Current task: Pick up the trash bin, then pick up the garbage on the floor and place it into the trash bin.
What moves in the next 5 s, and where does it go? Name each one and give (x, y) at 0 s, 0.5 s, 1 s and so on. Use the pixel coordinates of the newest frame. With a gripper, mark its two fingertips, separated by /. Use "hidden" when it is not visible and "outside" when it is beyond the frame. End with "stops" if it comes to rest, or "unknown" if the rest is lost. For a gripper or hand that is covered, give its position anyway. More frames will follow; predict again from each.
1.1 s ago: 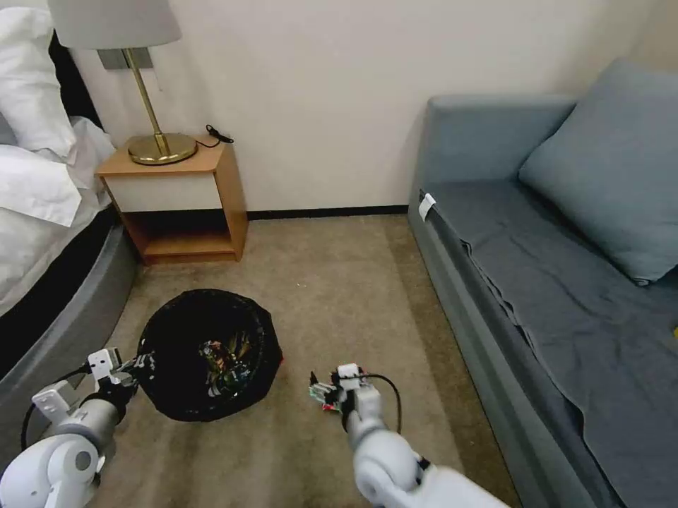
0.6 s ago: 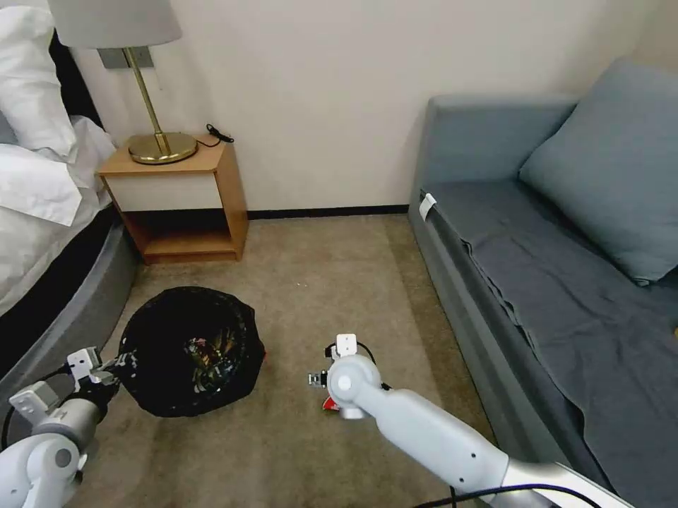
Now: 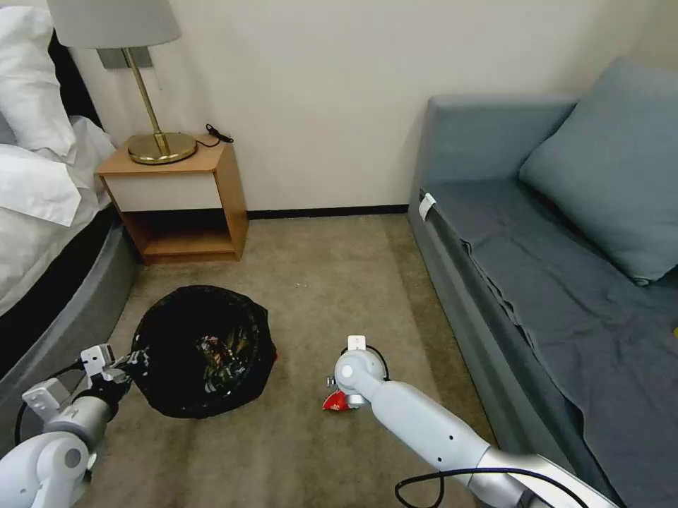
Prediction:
trash bin with black liner: (203, 351) (203, 355) (202, 358) (202, 358) (205, 360) (214, 365) (224, 368) (233, 370) (236, 370) (236, 370) (242, 372)
red and white wrapper: (343, 400) (343, 400) (344, 401) (348, 394) (346, 351) (315, 302) (256, 315) (212, 329) (224, 350) (242, 372) (249, 376)
robot's left gripper: (150, 342)/(151, 342) (151, 347)/(152, 347) (150, 351)/(152, 350) (149, 352)/(150, 351) (151, 353)/(152, 352) (166, 360)/(167, 359) (182, 361)/(183, 360) (185, 363)/(187, 362) (186, 361)/(187, 361) (186, 362)/(187, 361) (191, 364)/(192, 363)
robot's right gripper: (372, 383)/(336, 383) (372, 387)/(337, 388) (367, 390)/(341, 391) (358, 388)/(350, 389) (352, 355)/(352, 355) (307, 269)/(307, 269) (221, 285)/(221, 285) (224, 334)/(224, 334) (242, 349)/(230, 360) (262, 337)/(229, 368) (287, 319)/(249, 353)

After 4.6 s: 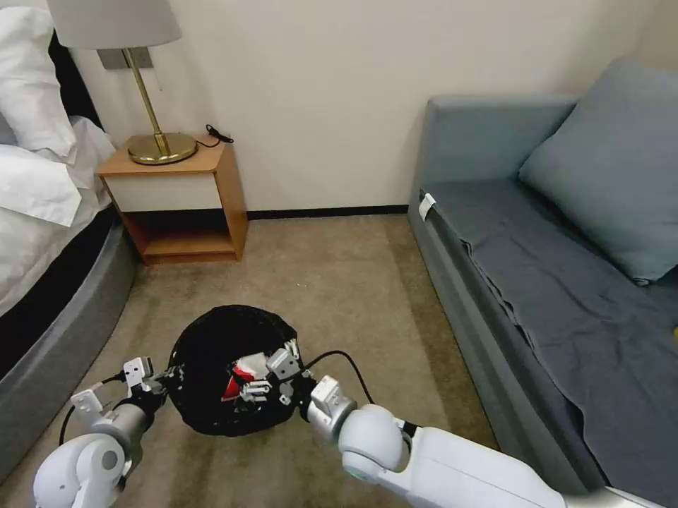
trash bin with black liner: (236, 370) (243, 373) (248, 375) stops
robot's left gripper: (186, 361)/(187, 361) (192, 365)/(194, 364) (201, 364)/(202, 364) (198, 366)/(206, 362) (177, 341)/(210, 335) (180, 339)/(230, 337) (183, 348)/(238, 346) (185, 361)/(239, 353) stops
robot's right gripper: (271, 338)/(234, 373) (307, 303)/(268, 334) (414, 295)/(370, 313) (447, 316)/(397, 329) (459, 328)/(406, 335) (480, 339)/(423, 342) (495, 338)/(435, 340) stops

